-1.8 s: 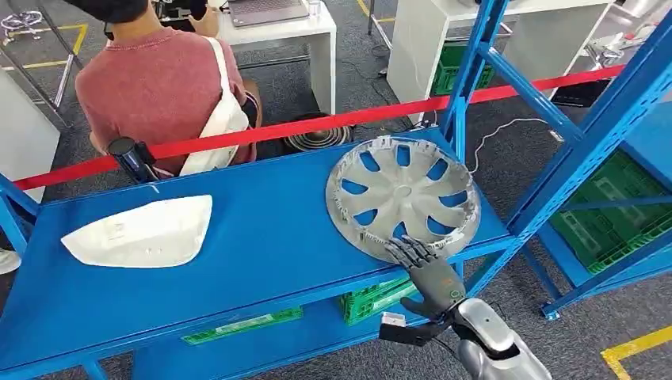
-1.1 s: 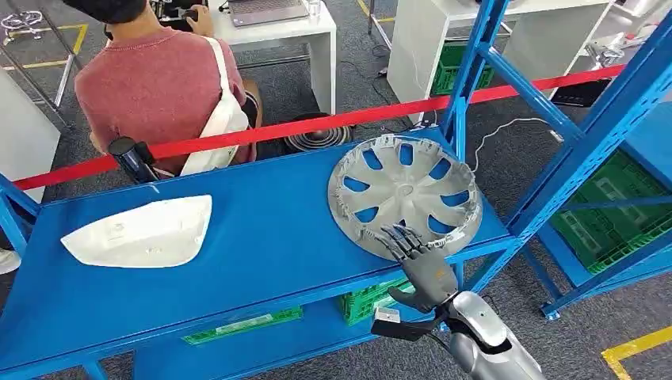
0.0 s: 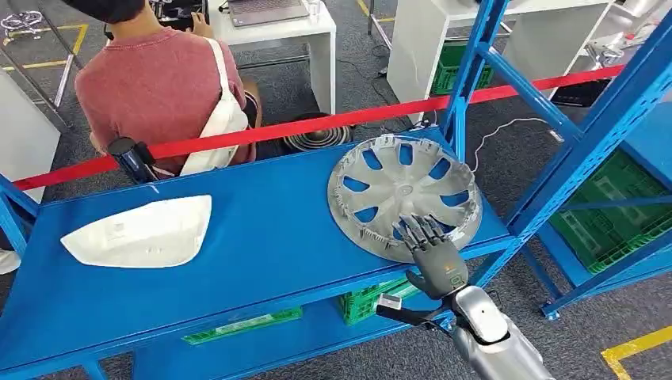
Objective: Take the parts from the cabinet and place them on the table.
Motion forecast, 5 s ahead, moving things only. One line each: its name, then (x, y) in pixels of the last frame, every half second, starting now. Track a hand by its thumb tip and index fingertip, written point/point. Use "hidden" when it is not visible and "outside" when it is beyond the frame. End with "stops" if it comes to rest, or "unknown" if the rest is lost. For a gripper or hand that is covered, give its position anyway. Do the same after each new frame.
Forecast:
silver wheel hubcap: (405, 198) (405, 198) (407, 200) (409, 202) (411, 204) (401, 221) (400, 223) (400, 220) (400, 220) (400, 220) (406, 222)
right robot hand: (407, 273)/(394, 225) (407, 273)/(394, 225) (406, 272)/(391, 235) (405, 271)/(389, 245) (403, 270)/(386, 255) (382, 293)/(374, 260) (383, 297)/(379, 240) (396, 297)/(385, 240) (411, 301)/(396, 246) (413, 292)/(401, 262) (413, 291)/(405, 264)
hand of person in red shirt: (193, 16)/(200, 13) outside outside outside outside outside outside outside (191, 40)/(202, 39) (193, 41)/(204, 39) outside

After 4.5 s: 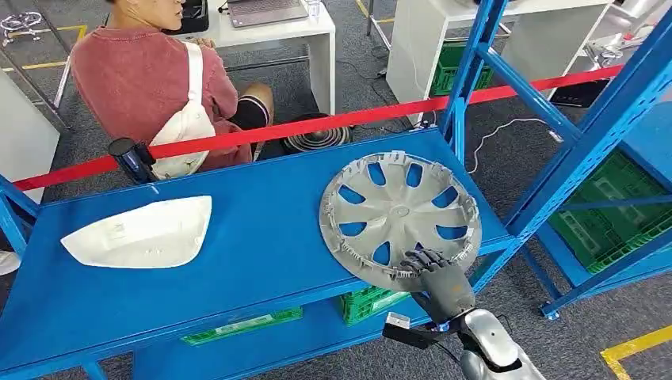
silver wheel hubcap: (400, 220) (406, 222) (391, 218) (357, 199) (357, 205) (357, 205) (356, 201) (355, 196) (355, 195) (352, 191) (351, 175)
right robot hand: (413, 292)/(401, 262) (413, 291)/(405, 264) (404, 288)/(403, 260) (392, 273)/(403, 242) (400, 282)/(419, 251) (400, 282)/(419, 251) (402, 281)/(422, 250) (405, 278)/(426, 249) (408, 278)/(430, 249) (403, 274)/(426, 245) (400, 259)/(424, 229)
hand of person in red shirt: (193, 41)/(204, 39) outside (161, 10)/(158, 3) outside outside outside outside outside outside outside outside

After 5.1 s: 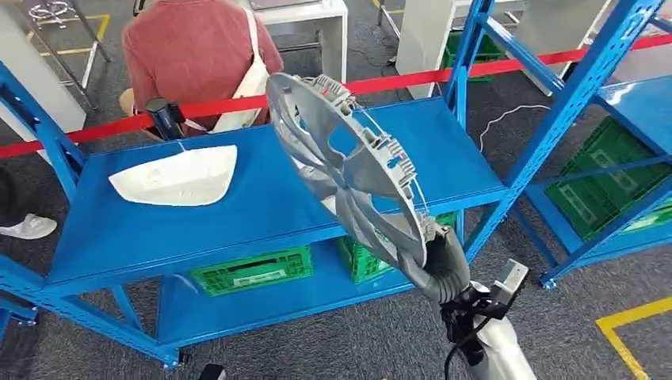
silver wheel hubcap: (351, 171) (351, 174) (351, 177) (340, 173) (343, 177) (340, 179) (340, 186) (343, 190) (340, 195) (323, 207) (318, 212)
right robot hand: (400, 256)/(424, 226) (397, 256)/(421, 227) (394, 255)/(418, 228) (386, 251)/(411, 224) (386, 252)/(411, 226) (382, 252)/(408, 228) (382, 258)/(407, 233) (383, 261)/(408, 236) (380, 266)/(406, 241) (365, 273)/(393, 247) (361, 278)/(388, 251)
hand of person in green shirt: outside outside outside (13, 286)/(26, 283) (47, 247)/(58, 246) (76, 210)/(85, 209) (110, 173)/(117, 171) (141, 136)/(147, 134) (173, 105)/(178, 102) (175, 87)/(181, 85) (150, 85)/(155, 84)

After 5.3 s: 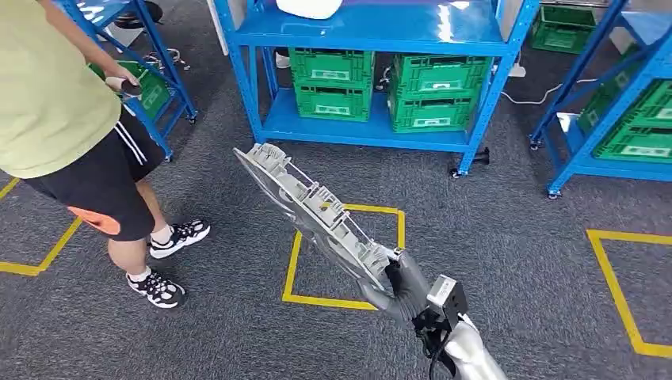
silver wheel hubcap: (314, 215) (313, 224) (317, 225) (323, 234) (317, 233) (317, 236) (317, 239) (317, 241) (319, 242) (328, 232) (341, 227)
right robot hand: (359, 281)/(385, 253) (358, 290)/(383, 260) (359, 290)/(384, 262) (362, 300)/(388, 273) (356, 300)/(381, 272) (355, 304)/(380, 275) (356, 308)/(382, 279) (355, 311)/(381, 282) (356, 313)/(381, 283) (363, 303)/(388, 274) (375, 300)/(400, 271)
hand of person in green shirt: (135, 84)/(140, 83) (96, 80)/(100, 79) (90, 81)/(94, 80) (91, 87)/(95, 85) (47, 109)/(54, 106) outside outside outside outside outside outside

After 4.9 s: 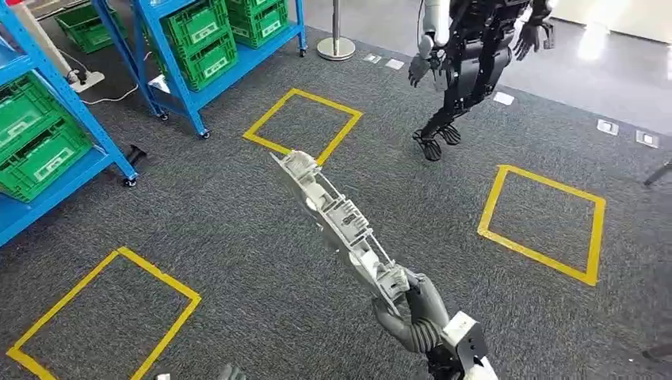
right robot hand: (375, 300)/(399, 272) (378, 298)/(403, 270) (381, 309)/(406, 278) (383, 302)/(409, 272) (386, 297)/(411, 269) (384, 294)/(410, 266) (379, 293)/(404, 263) (379, 288)/(404, 259) (378, 292)/(403, 263) (376, 296)/(401, 267) (375, 300)/(400, 270)

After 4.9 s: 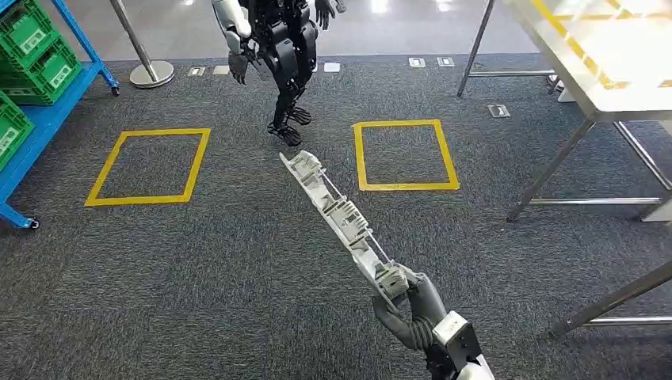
silver wheel hubcap: (343, 228) (342, 231) (347, 227) (351, 224) (354, 220) (356, 217) (360, 216) (375, 219) (375, 213) (371, 197) (368, 192)
right robot hand: (375, 299)/(400, 270) (375, 302)/(400, 273) (377, 299)/(402, 271) (379, 297)/(405, 269) (380, 294)/(407, 267) (381, 293)/(408, 266) (385, 292)/(412, 266) (397, 292)/(424, 267) (398, 284)/(424, 260) (395, 269)/(421, 244) (393, 263)/(419, 239)

